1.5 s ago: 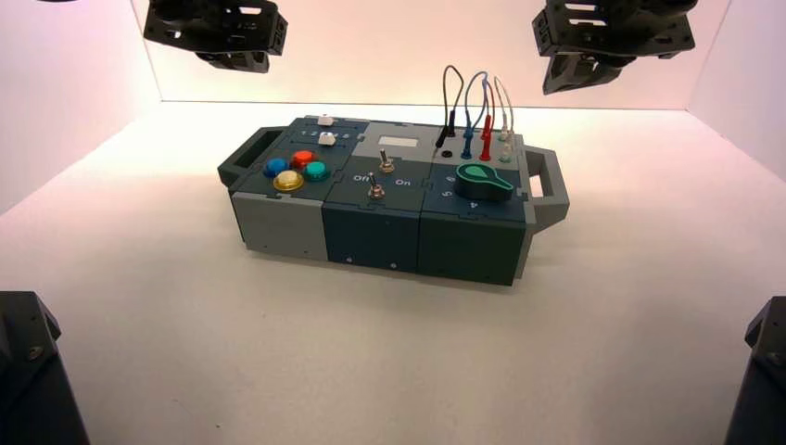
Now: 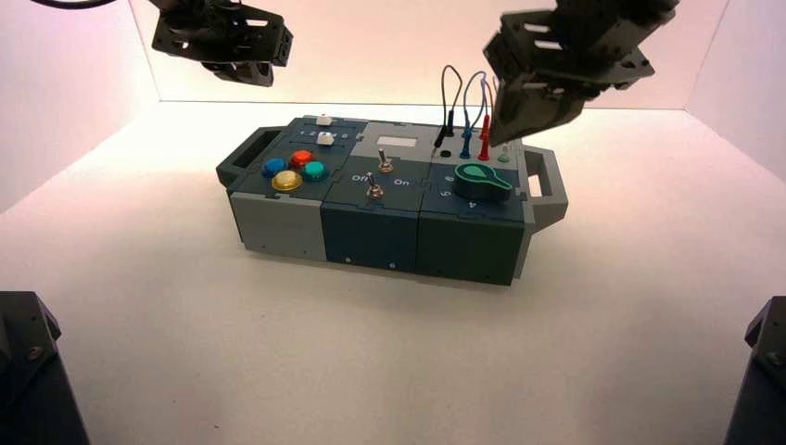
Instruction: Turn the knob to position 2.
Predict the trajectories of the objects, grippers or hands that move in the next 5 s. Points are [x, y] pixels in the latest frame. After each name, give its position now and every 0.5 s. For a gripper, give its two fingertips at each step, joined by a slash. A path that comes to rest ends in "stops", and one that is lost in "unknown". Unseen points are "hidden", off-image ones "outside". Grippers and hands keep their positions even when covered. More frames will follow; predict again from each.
robot's right gripper: [500, 135]/[500, 135] [514, 142]/[514, 142] [515, 180]/[515, 180] [505, 198]/[505, 198] [499, 193]/[499, 193] [493, 188]/[493, 188] [511, 182]/[511, 182] [515, 177]/[515, 177] [518, 173]/[518, 173] [523, 176]/[523, 176] [524, 101]/[524, 101]

